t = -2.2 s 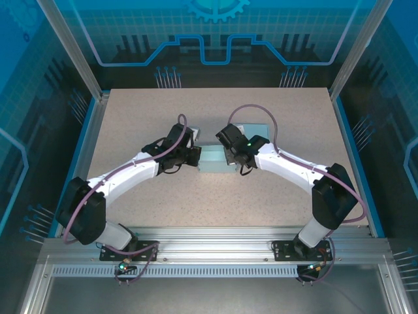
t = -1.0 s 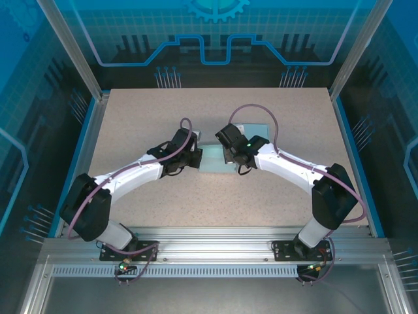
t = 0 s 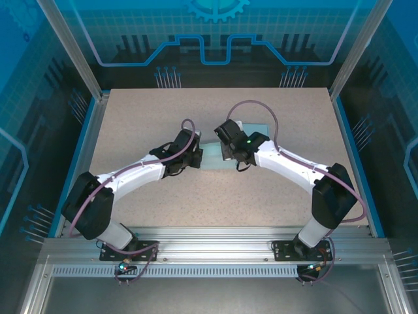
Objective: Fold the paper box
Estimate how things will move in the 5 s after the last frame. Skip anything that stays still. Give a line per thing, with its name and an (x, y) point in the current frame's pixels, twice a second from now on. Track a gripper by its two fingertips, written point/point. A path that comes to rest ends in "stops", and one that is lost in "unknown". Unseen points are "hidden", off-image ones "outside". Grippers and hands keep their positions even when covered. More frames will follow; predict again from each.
robot's left gripper: (196, 155)/(196, 155) (197, 156)/(197, 156) (194, 157)/(200, 159) (184, 148)/(202, 150) (188, 149)/(202, 149) (191, 150)/(200, 149) (193, 148)/(200, 147) (194, 147)/(200, 146) (192, 147)/(197, 146) (190, 148)/(193, 147) (182, 151)/(192, 149)
robot's right gripper: (233, 147)/(233, 147) (236, 155)/(236, 155) (236, 155)/(236, 155) (234, 157)/(234, 157) (233, 158)/(235, 157) (230, 160)/(239, 158) (220, 150)/(243, 147) (222, 153)/(239, 153) (224, 151)/(233, 152) (223, 150)/(231, 151) (222, 150)/(230, 151)

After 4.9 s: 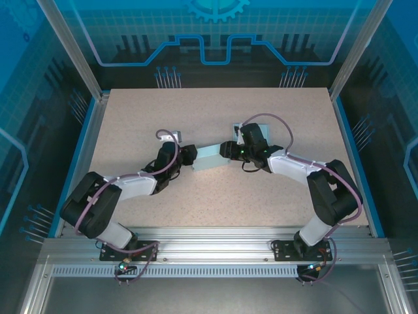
light blue paper box: (210, 157) (209, 158) (209, 159) (207, 155) (203, 147) (208, 138) (211, 133) stops
robot's left gripper: (184, 149)/(192, 147) (187, 143)/(201, 147) (196, 141)/(206, 156) (204, 148)/(210, 162) (204, 148)/(207, 157) (203, 137)/(204, 145) (207, 132)/(207, 145) (195, 135)/(199, 155) (155, 123)/(178, 134) (131, 148)/(156, 149) (134, 148)/(157, 147)
robot's right gripper: (222, 150)/(230, 151) (221, 150)/(230, 151) (218, 150)/(238, 151) (242, 149)/(266, 150) (270, 163)/(296, 166) (282, 169)/(309, 175) (285, 167)/(312, 174) (281, 166)/(308, 172) (272, 153)/(299, 153) (276, 151)/(300, 151) (269, 147)/(292, 143)

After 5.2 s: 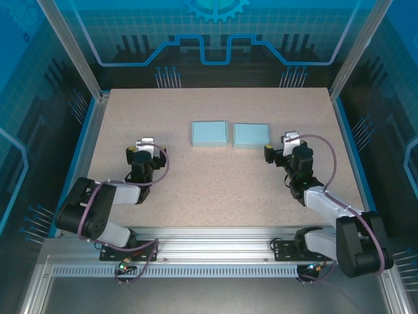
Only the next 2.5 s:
robot's right gripper: (270, 145)/(293, 141) (269, 146)/(292, 141) (264, 154)/(285, 146) (269, 146)/(291, 142) stops

